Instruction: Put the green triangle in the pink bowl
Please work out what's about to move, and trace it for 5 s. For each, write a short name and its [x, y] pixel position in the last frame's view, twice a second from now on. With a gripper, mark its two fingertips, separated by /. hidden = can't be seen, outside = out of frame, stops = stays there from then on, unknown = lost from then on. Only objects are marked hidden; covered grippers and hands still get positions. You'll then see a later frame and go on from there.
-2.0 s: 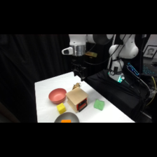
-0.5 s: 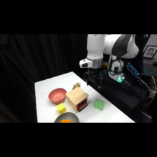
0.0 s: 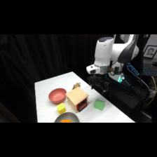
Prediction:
green sponge: [99, 105] [99, 105] [99, 105] [99, 105] [99, 104] [99, 104] [99, 103] [100, 101] [100, 98] [98, 93] [91, 88]
black robot gripper: [92, 89]/[103, 93] [95, 92]/[106, 96] [95, 96]/[106, 100] [96, 98]/[105, 102] [97, 99]/[104, 102] [97, 101]/[102, 103] [98, 100]/[102, 102] [98, 99]/[102, 100] [98, 96]/[102, 98] [96, 90]/[100, 92] [90, 85]/[94, 87]

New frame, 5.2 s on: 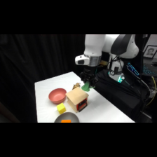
green sponge: [87, 86] [74, 82] [66, 83] [60, 84] [59, 86] [58, 88] [58, 90] [58, 92] [59, 94] [58, 96] [58, 97]
black robot gripper: [86, 83]/[90, 86] [73, 79]/[76, 82] [64, 81]/[67, 84] [59, 83]/[60, 85] [58, 84]/[59, 87] [57, 86]/[58, 89] [56, 88]/[58, 91] [57, 91]/[58, 93] [57, 92]/[58, 95] [56, 89]/[58, 96] [55, 85]/[58, 93]

